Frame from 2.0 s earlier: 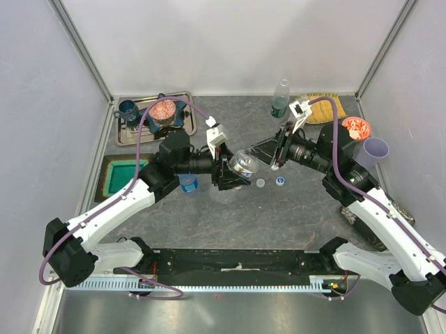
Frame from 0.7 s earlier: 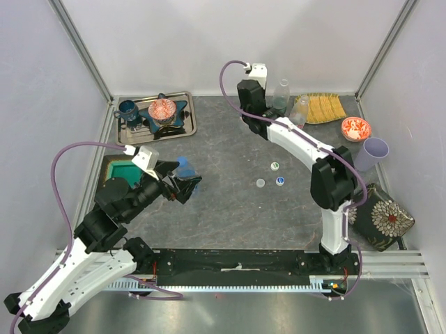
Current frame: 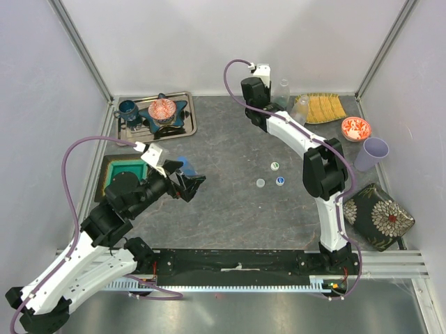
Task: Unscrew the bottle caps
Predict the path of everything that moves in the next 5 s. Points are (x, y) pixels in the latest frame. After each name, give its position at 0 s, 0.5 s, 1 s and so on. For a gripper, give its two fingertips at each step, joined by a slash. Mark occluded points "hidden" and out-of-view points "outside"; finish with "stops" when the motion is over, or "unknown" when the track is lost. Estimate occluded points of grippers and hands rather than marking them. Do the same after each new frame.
blue plastic bottle: (187, 177) (187, 177) (187, 177) (187, 177) (187, 177) (191, 179) (194, 180) (229, 171) (236, 188) (229, 189) (223, 186)
plain blue bottle cap: (182, 161) (182, 161) (182, 161) (182, 161) hidden hidden hidden hidden hidden (247, 158) (242, 154)
robot's left gripper: (184, 163)/(205, 175) (187, 164)/(207, 177) (187, 165)/(207, 178) (142, 166)/(168, 168) (119, 177)/(144, 174) (118, 180)/(143, 177) (125, 179)/(150, 178) (184, 153)/(206, 161) (233, 159)/(239, 183) (238, 172)/(239, 196) (240, 183)/(240, 195)
robot's right gripper: (259, 97)/(266, 97) (260, 99)/(270, 100) (256, 94)/(273, 96) (210, 125)/(230, 120) (179, 168)/(197, 157) (174, 166)/(190, 157) (189, 162)/(196, 158) (244, 142)/(253, 139) (245, 163)/(252, 159) (235, 162)/(241, 158) (231, 161)/(238, 157)

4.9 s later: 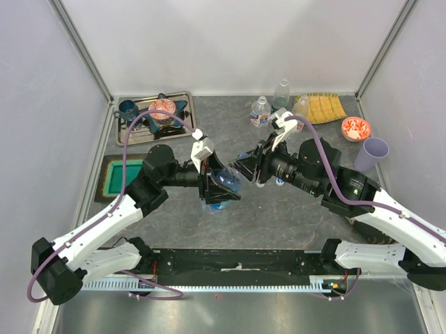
blue plastic bottle: (223, 188) (222, 175) (217, 173) (216, 172) (215, 173) (221, 185) (222, 190) (223, 195) (224, 193) (226, 175) (221, 168)
plain blue bottle cap: (243, 156) (238, 141) hidden hidden hidden (236, 154) (239, 161) (241, 169) (243, 166) (241, 145) hidden
robot's left gripper: (240, 182)/(240, 196) (234, 169)/(240, 179) (225, 158)/(236, 168) (221, 157)/(233, 166) (222, 162)/(233, 172) (238, 182)/(238, 197) (240, 203)/(232, 217) (239, 205)/(232, 218) (241, 196)/(237, 210) (239, 165)/(246, 177) (227, 153)/(239, 163)
robot's right gripper: (231, 161)/(238, 157) (235, 143)/(254, 136) (225, 133)/(243, 132) (227, 133)/(234, 133) (224, 138)/(231, 136) (231, 159)/(235, 153) (232, 181)/(233, 172) (233, 187)/(235, 170) (230, 172)/(242, 148) (241, 133)/(264, 125) (228, 130)/(250, 128)

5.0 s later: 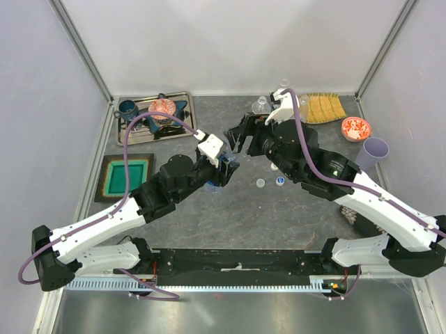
blue plastic bottle: (220, 168) (221, 169) (222, 169) (222, 177) (223, 200) (224, 189) (208, 183) (183, 185) (182, 189) (183, 189) (188, 188)
plain blue bottle cap: hidden hidden hidden (238, 150) (241, 181) (256, 163) (272, 142) hidden hidden (231, 186) (231, 186)
robot's left gripper: (227, 153)/(239, 163) (225, 154)/(237, 163) (225, 154)/(237, 164) (234, 165)/(241, 178) (242, 204)/(231, 217) (242, 193)/(234, 204) (219, 176)/(224, 187) (191, 175)/(200, 185) (190, 180)/(199, 190) (191, 180)/(200, 189) (194, 179)/(203, 188)
robot's right gripper: (227, 130)/(250, 129) (229, 129)/(244, 128) (231, 132)/(238, 131) (231, 146)/(238, 141) (236, 188)/(235, 178) (250, 167)/(252, 158) (251, 162)/(258, 159) (236, 189)/(242, 186) (232, 188)/(238, 187) (230, 189)/(246, 185) (232, 132)/(254, 129)

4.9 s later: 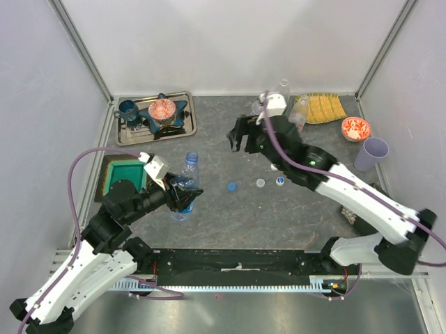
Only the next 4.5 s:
blue plastic bottle: (185, 189) (205, 187) (214, 188) (216, 186) (219, 179) (229, 144) (229, 122) stops
robot's left gripper: (194, 179)/(203, 188) (216, 182)/(221, 193) (227, 183)/(230, 195) (229, 182)/(231, 194) (220, 170)/(231, 186) (185, 173)/(204, 184) (179, 177)/(198, 190) (183, 179)/(202, 191) stops
robot's right gripper: (230, 134)/(252, 131) (233, 145)/(250, 134) (228, 156)/(245, 143) (223, 162)/(230, 155) (227, 154)/(233, 149) (232, 109)/(239, 107) (229, 97)/(236, 97) (231, 100)/(238, 99) (227, 104)/(242, 102) (226, 97)/(247, 94)

